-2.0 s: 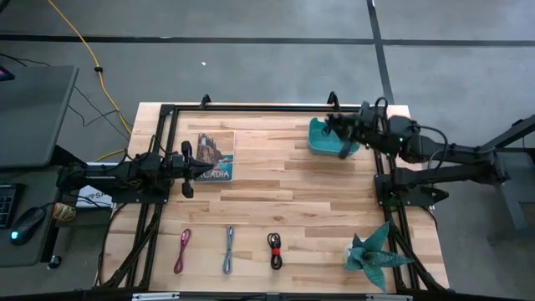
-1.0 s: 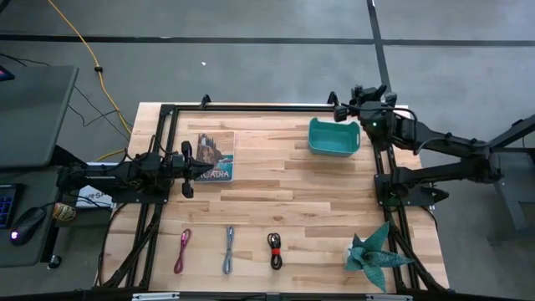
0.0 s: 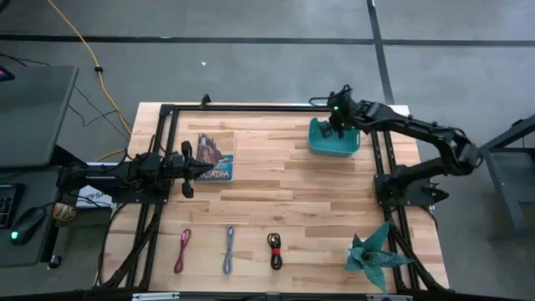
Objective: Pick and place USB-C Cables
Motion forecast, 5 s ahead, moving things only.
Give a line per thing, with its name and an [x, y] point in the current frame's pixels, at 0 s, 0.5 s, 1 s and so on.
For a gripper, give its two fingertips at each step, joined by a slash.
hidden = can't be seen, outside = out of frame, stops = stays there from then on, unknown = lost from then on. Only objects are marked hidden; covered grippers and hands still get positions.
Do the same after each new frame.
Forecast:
black coiled cable: [339, 130] [334, 138] [332, 142] [330, 143] [328, 143] [328, 144] [328, 144] [329, 143] [329, 142] stops
robot's right gripper: [332, 121]/[334, 121] [330, 137]/[332, 135] [323, 143]/[324, 142] [322, 143]/[323, 141] [321, 143]/[323, 141] [321, 143]/[323, 140] [318, 143]/[324, 138] [318, 143]/[324, 137] [318, 143]/[324, 137] [317, 140]/[323, 135] [318, 132]/[324, 127]

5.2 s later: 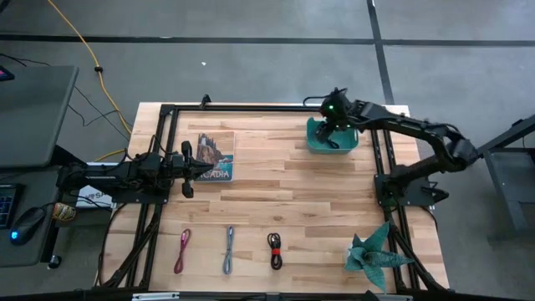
robot's right gripper: [320, 127]/[326, 121] [325, 111]/[332, 104] [319, 115]/[323, 107] [321, 150]/[319, 140] [339, 163]/[336, 151] [340, 153]/[339, 141] [341, 155]/[340, 143] [341, 152]/[340, 146] [340, 150]/[340, 150] [343, 152]/[343, 152] [349, 161]/[349, 161]

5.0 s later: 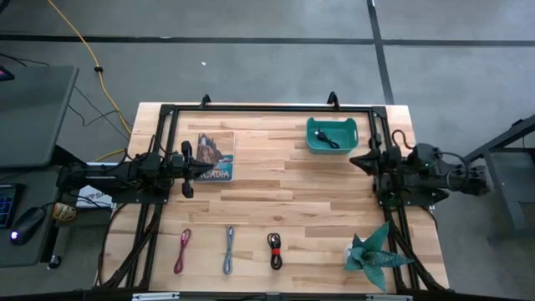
robot's left gripper: [213, 167]/[213, 167] [213, 167]/[213, 167] [213, 167]/[213, 167] [213, 169]/[213, 169] [213, 172]/[213, 173] [214, 167]/[213, 176] [207, 149]/[208, 160] [196, 122]/[200, 135] [211, 169]/[207, 182] [224, 215]/[218, 227] [232, 246]/[223, 255]
robot's right gripper: [349, 160]/[349, 160] [339, 168]/[339, 168] stops

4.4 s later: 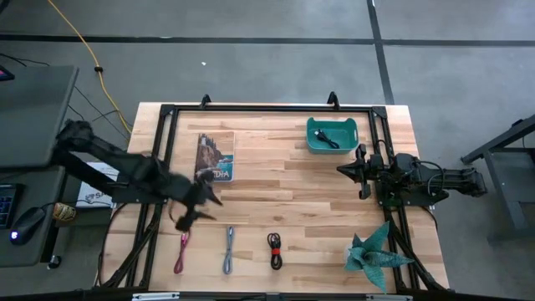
gray coiled cable: [228, 250] [228, 250] [228, 250] [228, 250] [232, 249] [237, 242] [247, 204] [250, 171] [253, 163] [262, 162] [265, 162]
robot's left gripper: [222, 207]/[216, 220] [231, 244]/[222, 252] [234, 248]/[224, 253] [236, 248]/[226, 252] [233, 248]/[232, 249] [234, 246]/[234, 246] [251, 207]/[251, 207] [249, 165]/[249, 165] [252, 165]/[252, 166] [266, 166]/[266, 166] [267, 161]/[267, 161]
robot's right gripper: [336, 169]/[336, 169] [336, 169]/[336, 169] [335, 168]/[335, 168] [335, 168]/[335, 168] [335, 168]/[335, 168] [335, 168]/[335, 168] [335, 168]/[335, 168] [335, 168]/[335, 168] [335, 167]/[335, 167] [333, 160]/[333, 159] [312, 157]/[313, 150]

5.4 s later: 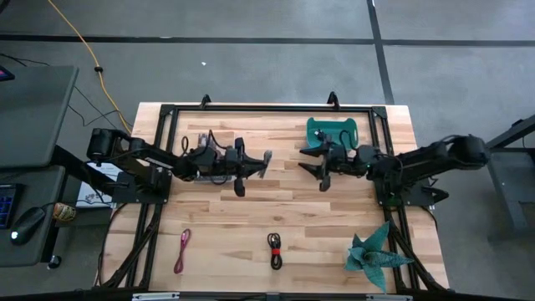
gray coiled cable: [265, 164] [268, 166] [269, 166] [269, 166] [269, 166] [270, 166] [283, 166] [297, 164] [308, 163] [318, 158] [326, 144]
robot's left gripper: [267, 165]/[267, 165] [271, 167]/[271, 167] [271, 169]/[271, 169] [271, 169]/[271, 169] [271, 169]/[271, 169] [271, 167]/[271, 171] [258, 161]/[257, 172] [234, 152]/[234, 163] stops
robot's right gripper: [298, 164]/[299, 152] [273, 167]/[274, 154] [265, 169]/[265, 156] [265, 169]/[265, 160] [265, 165]/[265, 164] [265, 164]/[265, 164] [276, 164]/[276, 164] [291, 161]/[291, 160] [313, 157]/[313, 157] [314, 157]/[314, 157] [319, 123]/[320, 122]

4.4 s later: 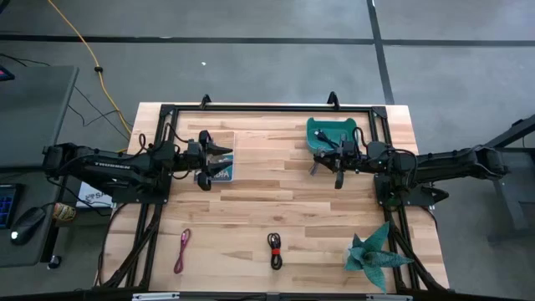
gray coiled cable: [317, 161] [324, 147] [332, 132] [337, 128] [342, 134] [340, 138] [336, 140] [334, 140] stops
robot's right gripper: [314, 157]/[314, 157] [317, 133]/[317, 133] [321, 105]/[321, 105] [326, 118]/[326, 118] [332, 129]/[332, 129] [330, 131]/[330, 131] [325, 137]/[325, 137] [324, 139]/[324, 138] [323, 139]/[324, 138] [320, 140]/[325, 135] [320, 137]/[325, 131]

